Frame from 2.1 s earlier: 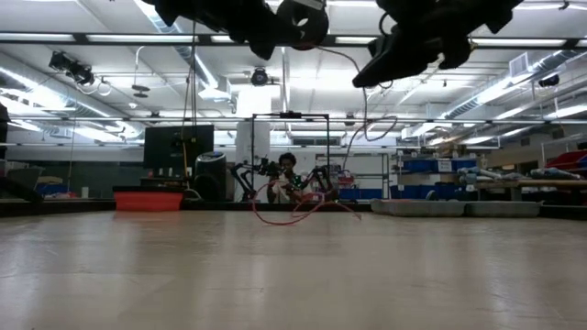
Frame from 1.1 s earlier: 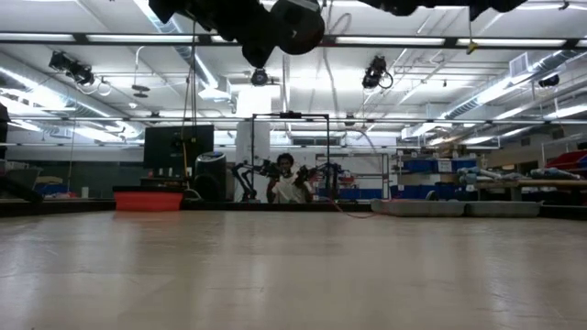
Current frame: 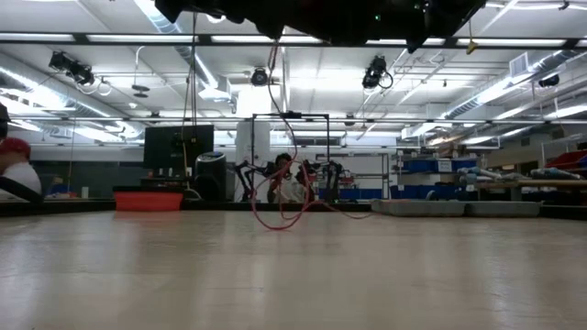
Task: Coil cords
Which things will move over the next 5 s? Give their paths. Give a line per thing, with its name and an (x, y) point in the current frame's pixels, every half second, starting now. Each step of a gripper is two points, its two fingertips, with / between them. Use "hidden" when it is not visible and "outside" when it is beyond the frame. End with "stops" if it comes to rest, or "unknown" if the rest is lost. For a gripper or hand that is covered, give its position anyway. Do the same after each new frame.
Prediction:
black wire spool: (301, 3) (310, 3) (311, 0) hidden hidden hidden (301, 31) (298, 23) (296, 15) (293, 8) hidden
red cord: (293, 170) (303, 170) (319, 165) (322, 160) (324, 159) (328, 161) (347, 146) (340, 141) (334, 137) (325, 137) (309, 155)
robot's left gripper: outside (312, 17)/(312, 17) (317, 7)/(316, 7) outside outside outside (296, 63)/(296, 63) (282, 88)/(283, 88) (275, 83)/(275, 82) outside outside
robot's right gripper: (276, 17)/(276, 17) (292, 48)/(290, 51) (308, 88)/(307, 90) (309, 87)/(309, 89) (309, 95)/(309, 95) (338, 150)/(338, 150) (375, 112)/(375, 112) (390, 50)/(390, 50) outside outside (317, 62)/(318, 62)

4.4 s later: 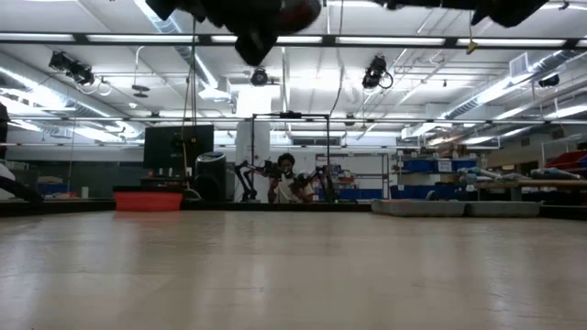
black wire spool: (293, 8) hidden hidden (310, 0) (310, 0) hidden hidden hidden hidden hidden hidden
red cord: (328, 133) (312, 151) (296, 170) (296, 170) (295, 170) (298, 170) stops
robot's left gripper: (280, 15)/(279, 14) outside outside outside outside outside outside outside outside outside outside
robot's right gripper: outside (316, 43)/(316, 43) (341, 121)/(340, 122) (312, 85)/(312, 86) (294, 105)/(296, 106) (291, 103)/(294, 103) (292, 106)/(295, 107) (292, 106)/(294, 107) (294, 102)/(294, 105) (295, 103)/(295, 107) (291, 87)/(291, 90)

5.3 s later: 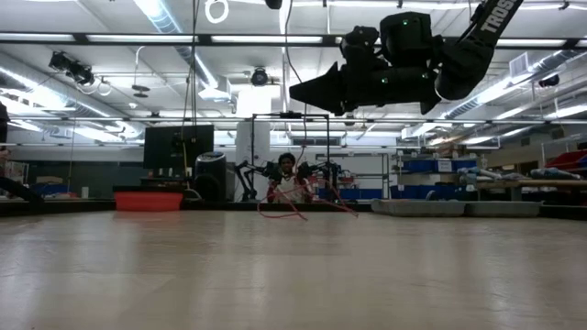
black wire spool: hidden hidden hidden hidden hidden (303, 32) (294, 69) (304, 66) (313, 62) (317, 51) (320, 32)
red cord: (301, 170) (300, 170) (300, 170) (300, 170) (302, 170) (316, 163) (335, 154) (343, 153) (350, 152) (335, 154) (313, 159)
robot's left gripper: outside outside outside outside outside (308, 32)/(308, 32) (286, 95)/(286, 95) (308, 93)/(308, 93) (309, 72)/(309, 72) (310, 70)/(310, 70) (317, 39)/(316, 38)
robot's right gripper: (291, 91)/(291, 94) (305, 124)/(306, 126) (299, 104)/(299, 106) (294, 91)/(295, 93) (296, 100)/(296, 100) (325, 94)/(325, 94) (358, 65)/(358, 65) (333, 26)/(333, 26) (354, 2)/(354, 2) outside (298, 17)/(297, 17)

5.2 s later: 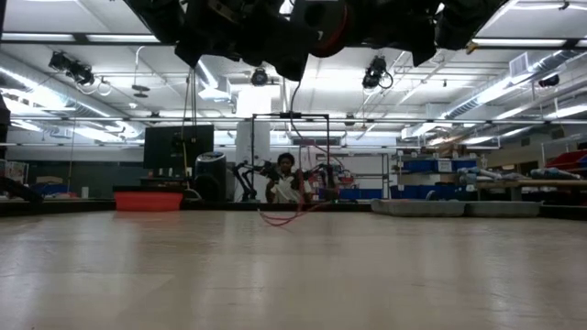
black wire spool: (321, 25) (324, 18) (327, 13) (329, 10) (332, 6) (335, 3) (336, 4) (332, 13) (327, 25) (323, 36) (310, 71)
red cord: (307, 160) (314, 169) (320, 174) (323, 176) (323, 176) (323, 176) (324, 178) (328, 178) (333, 179) (338, 180) (345, 161)
robot's left gripper: (318, 39)/(318, 38) (323, 33)/(323, 32) (329, 29)/(329, 29) (330, 24)/(330, 23) (332, 25)/(332, 25) (337, 11)/(337, 11) (338, 14)/(338, 14) (338, 16)/(338, 16) (339, 24)/(339, 24) (327, 49)/(327, 49) (309, 87)/(309, 87)
robot's right gripper: (298, 7)/(298, 7) (300, 24)/(300, 24) (310, 62)/(310, 62) (319, 84)/(318, 85) (334, 106)/(332, 107) (329, 109)/(327, 111) (315, 118)/(312, 123) (311, 123)/(309, 125) (315, 133)/(315, 133) (337, 148)/(337, 148) (340, 96)/(340, 96)

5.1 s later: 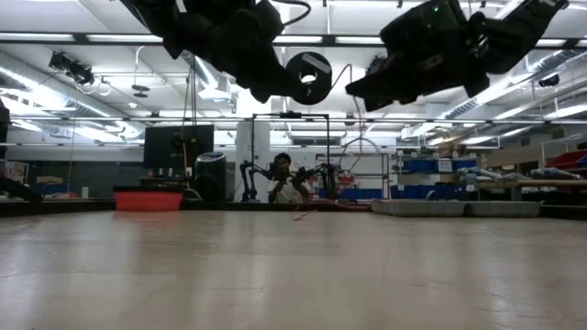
black wire spool: (307, 78) (303, 90) (304, 76) (306, 58) (308, 43) (311, 33) (316, 27) (320, 19) (322, 11) (325, 3) (323, 0)
red cord: (347, 158) (362, 148) (361, 133) (342, 132) (313, 141) (306, 152) (314, 164) (324, 165) (334, 163) (345, 161) (352, 159)
robot's left gripper: (307, 91)/(307, 91) (300, 106)/(300, 106) (300, 94)/(300, 93) (301, 67)/(301, 66) (302, 56)/(302, 55) (307, 41)/(306, 40) (318, 39)/(318, 39) (319, 40)/(319, 40) (325, 31)/(325, 31) (330, 11)/(330, 11) outside
robot's right gripper: (347, 90)/(347, 90) (364, 72)/(364, 72) (357, 45)/(357, 45) (334, 44)/(334, 44) (303, 48)/(303, 48) (292, 50)/(292, 50) (306, 63)/(306, 63) (320, 97)/(318, 98) (328, 135)/(326, 135) (336, 157)/(334, 158) (345, 172)/(343, 172)

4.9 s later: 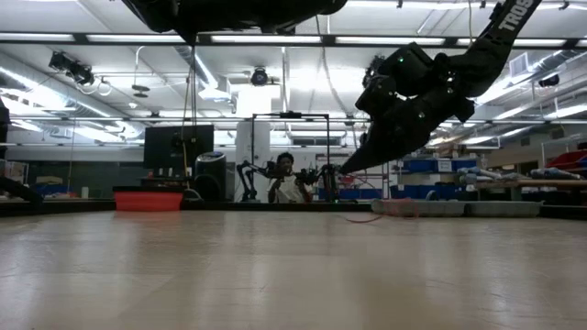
black wire spool: (324, 0) (322, 0) (322, 0) (322, 0) (322, 0) (322, 0) (320, 0) (322, 19) (311, 54) (295, 57) (284, 70)
red cord: (360, 160) (323, 156) (293, 165) (293, 165) (293, 165) (294, 165) (295, 165) (313, 165) (351, 156) (382, 149) (382, 147)
robot's left gripper: (332, 2)/(331, 2) outside outside outside outside outside outside (332, 6)/(332, 5) (315, 77)/(315, 77) (295, 68)/(295, 67) (284, 82)/(284, 82)
robot's right gripper: (343, 169)/(341, 170) (354, 169)/(352, 170) (332, 92)/(329, 95) (305, 102)/(304, 105) (285, 101)/(284, 104) (282, 99)/(282, 102) (274, 88)/(274, 90) (293, 129)/(293, 129) (346, 122)/(346, 122) (372, 114)/(372, 114) (368, 110)/(368, 110)

